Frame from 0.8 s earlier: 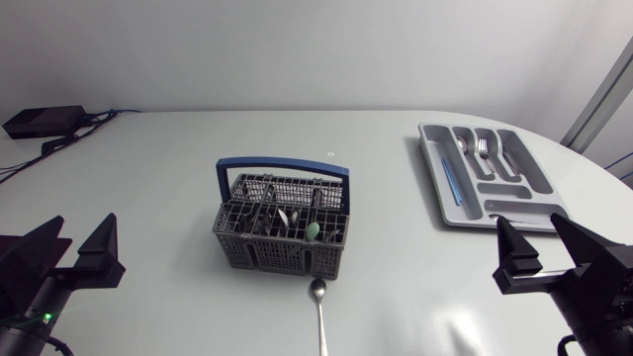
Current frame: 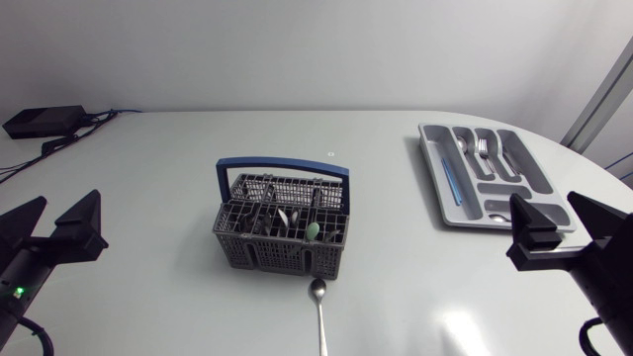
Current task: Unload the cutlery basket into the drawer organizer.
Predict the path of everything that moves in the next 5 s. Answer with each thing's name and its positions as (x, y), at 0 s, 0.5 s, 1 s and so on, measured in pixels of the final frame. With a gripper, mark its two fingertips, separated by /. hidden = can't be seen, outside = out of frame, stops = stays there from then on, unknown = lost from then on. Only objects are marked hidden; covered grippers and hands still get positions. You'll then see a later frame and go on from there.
long metal spoon: (320, 316) (320, 316) (320, 316) (320, 316) (320, 316) (320, 316) (320, 316) (319, 314) (320, 313) (376, 297) (432, 274)
robot's left gripper: (52, 204)/(110, 198) (94, 189)/(147, 187) (116, 199)/(166, 200) (123, 201)/(172, 203) (126, 199)/(175, 201) (126, 199)/(175, 201) (126, 199)/(175, 200) (125, 198)/(175, 199) (125, 198)/(174, 199) (128, 205)/(178, 207) (138, 200)/(189, 205)
robot's right gripper: (507, 197)/(568, 196) (409, 198)/(460, 192) (335, 264)/(379, 257) (314, 304)/(353, 295) (310, 304)/(333, 300) (313, 303)/(335, 299) (315, 315)/(335, 310) (313, 311)/(323, 308) (320, 310)/(321, 310) (354, 301)/(354, 301) (431, 271)/(431, 271)

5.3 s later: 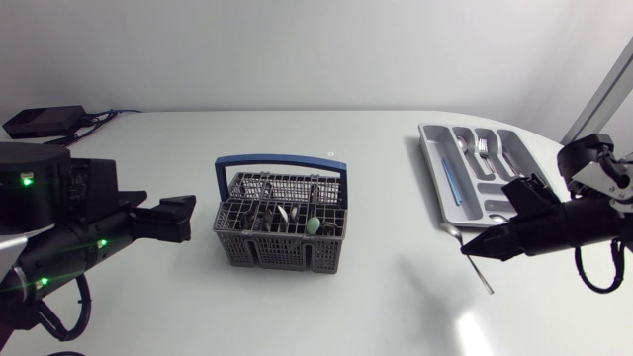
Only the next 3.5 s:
long metal spoon: (466, 254) (520, 226) (520, 225) (520, 223) (520, 222) hidden hidden hidden
robot's left gripper: (148, 201)/(200, 207) (150, 201)/(202, 207) (154, 200)/(206, 209) (164, 204)/(216, 215) (183, 210)/(233, 224) (207, 205)/(255, 224) (217, 212)/(260, 240) (214, 215)/(255, 243)
robot's right gripper: (461, 254)/(461, 254) (515, 230)/(515, 230) (526, 209)/(527, 209) (520, 193)/(524, 173) (420, 210)/(424, 181) (372, 255)/(377, 223) (365, 268)/(371, 235) (364, 277)/(369, 244)

